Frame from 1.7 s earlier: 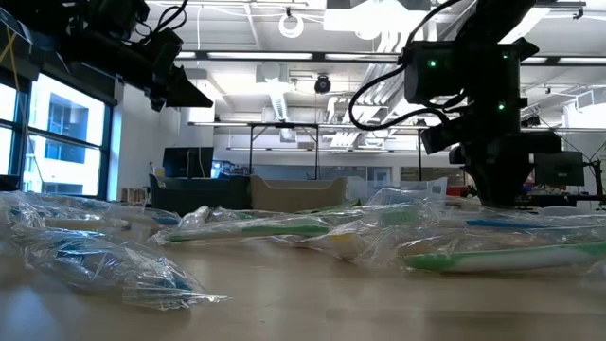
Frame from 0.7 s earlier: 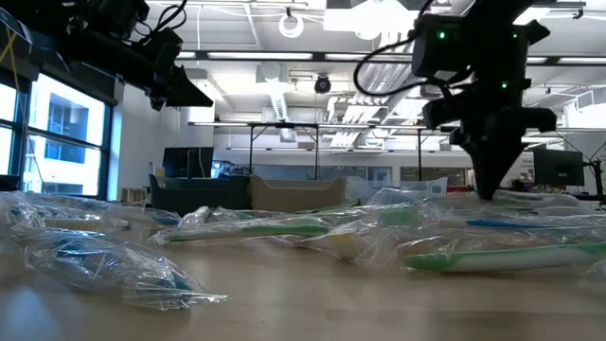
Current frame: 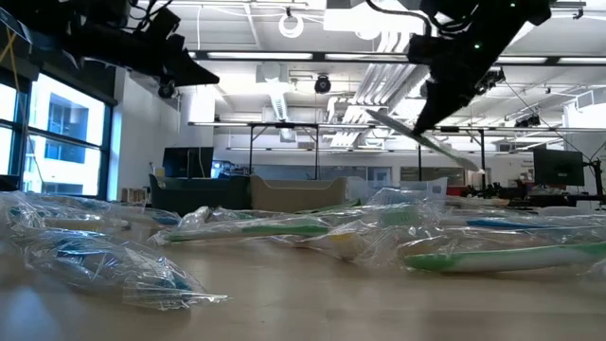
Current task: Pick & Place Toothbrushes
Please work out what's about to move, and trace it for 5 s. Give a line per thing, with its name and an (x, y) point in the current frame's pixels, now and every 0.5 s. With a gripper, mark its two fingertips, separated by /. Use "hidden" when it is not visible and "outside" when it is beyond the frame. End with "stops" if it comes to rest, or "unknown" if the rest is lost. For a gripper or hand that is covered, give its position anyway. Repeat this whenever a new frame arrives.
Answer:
wrapped green and white toothbrush: (423, 140) (402, 133) (381, 127) (376, 138) (383, 159) (391, 181) (394, 190) stops
robot's right gripper: (414, 134)/(414, 135) (384, 111)/(384, 111) (372, 111)/(372, 111) (375, 143)/(375, 142) (391, 172)/(391, 172) (397, 189)/(397, 189) (391, 185)/(391, 184) (389, 181)/(387, 174) (373, 168)/(373, 162) (371, 171)/(372, 170) (369, 157)/(369, 157)

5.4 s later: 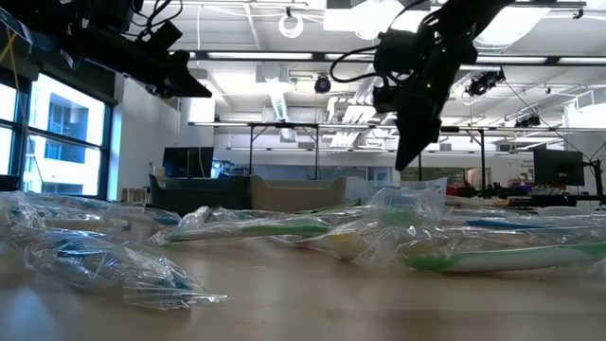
robot's right gripper: (399, 170)/(399, 170) (414, 172)/(414, 173) (436, 177)/(436, 177) (435, 177)/(435, 177) (432, 177)/(434, 176) (433, 177)/(438, 176) (435, 177)/(439, 177) (440, 185)/(445, 185) (452, 198)/(456, 197) (461, 214)/(464, 212) (453, 213)/(456, 213)

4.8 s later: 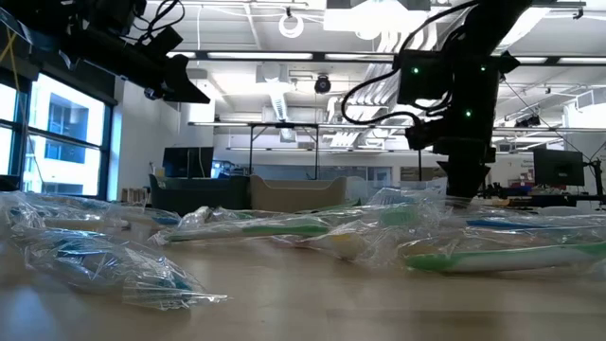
wrapped orange and white toothbrush: (471, 213) (471, 213) (471, 213) (471, 213) (471, 213) (463, 198) (451, 183) (440, 173) (429, 165) (419, 158) (409, 150)
robot's left gripper: (210, 101)/(210, 101) (210, 102)/(210, 102) (210, 102)/(210, 102) (210, 101)/(210, 101) (210, 101)/(210, 101) (210, 101)/(210, 101) (210, 101)/(210, 101) (210, 102)/(210, 102) (210, 101)/(210, 101) (212, 97)/(212, 97) (225, 104)/(225, 104)
robot's right gripper: (457, 214)/(461, 212) (448, 213)/(452, 214) (463, 231)/(468, 230) (462, 231)/(464, 231) (462, 231)/(463, 230) (447, 201)/(448, 202) (437, 169)/(437, 169) (435, 166)/(435, 166) (416, 155)/(416, 155) (411, 151)/(411, 151) (397, 137)/(397, 137)

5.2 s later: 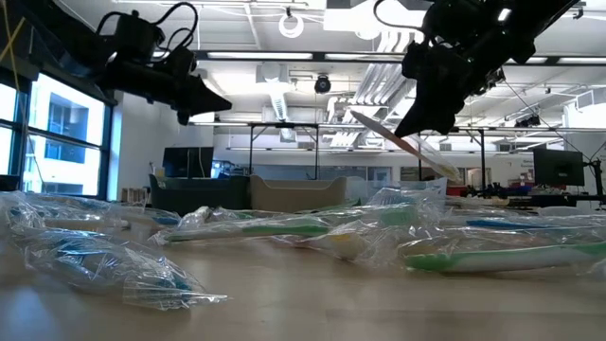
wrapped orange and white toothbrush: (405, 146) (405, 146) (405, 146) (401, 141) (369, 100) (347, 69) (335, 62) (335, 65) (334, 68) (335, 71) (337, 76)
robot's left gripper: (232, 105)/(232, 105) (233, 103)/(233, 103) (232, 106)/(233, 104) (231, 107)/(233, 101) (240, 86)/(240, 79) (259, 52)/(257, 44) (292, 50)/(291, 41) (296, 57)/(295, 49) (296, 59)/(295, 51) (296, 60)/(295, 51) (302, 52)/(301, 43)
robot's right gripper: (396, 136)/(396, 136) (396, 136)/(396, 136) (396, 136)/(396, 136) (395, 134)/(395, 135) (363, 89)/(363, 90) (347, 51)/(347, 51) (335, 61)/(335, 61) stops

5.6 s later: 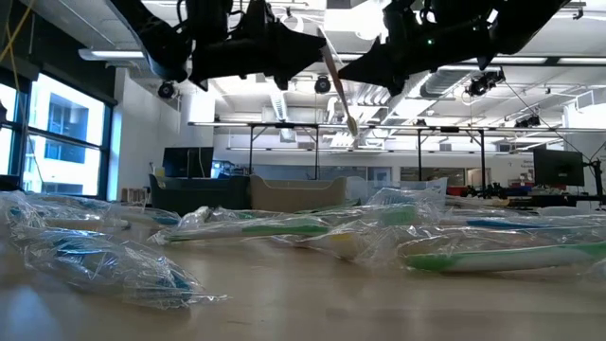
wrapped orange and white toothbrush: (338, 81) (338, 81) (338, 82) (337, 85) (333, 93) (290, 110) (241, 127) (200, 147) (195, 166) hidden hidden
robot's left gripper: (327, 49)/(326, 40) (330, 54)/(330, 46) (330, 51)/(330, 49) (330, 51)/(330, 50) (327, 62)/(327, 62) (291, 74)/(291, 73) (241, 89)/(242, 88) (211, 126)/(212, 127) (210, 151)/(211, 152) (212, 149)/(220, 152) (223, 147)/(231, 148)
robot's right gripper: (338, 76)/(338, 76) (338, 76)/(338, 76) (338, 77)/(338, 77) (338, 75)/(339, 79) (364, 64)/(365, 75) (385, 99)/(390, 105) stops

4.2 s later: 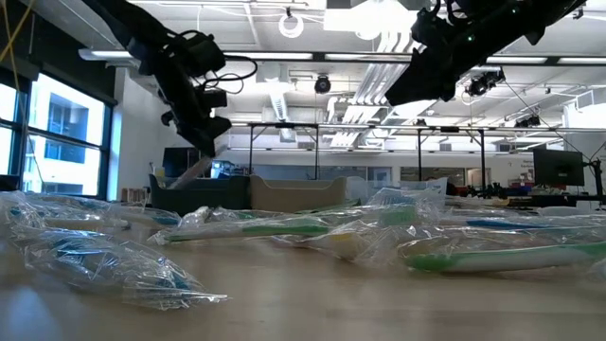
robot's left gripper: (209, 154)/(213, 155) (216, 145)/(225, 148) (233, 146)/(237, 146) (253, 133)/(253, 133) (269, 110)/(269, 110) (266, 116)/(266, 116) (255, 92)/(255, 92) (254, 89)/(254, 89) (253, 92)/(253, 92) stops

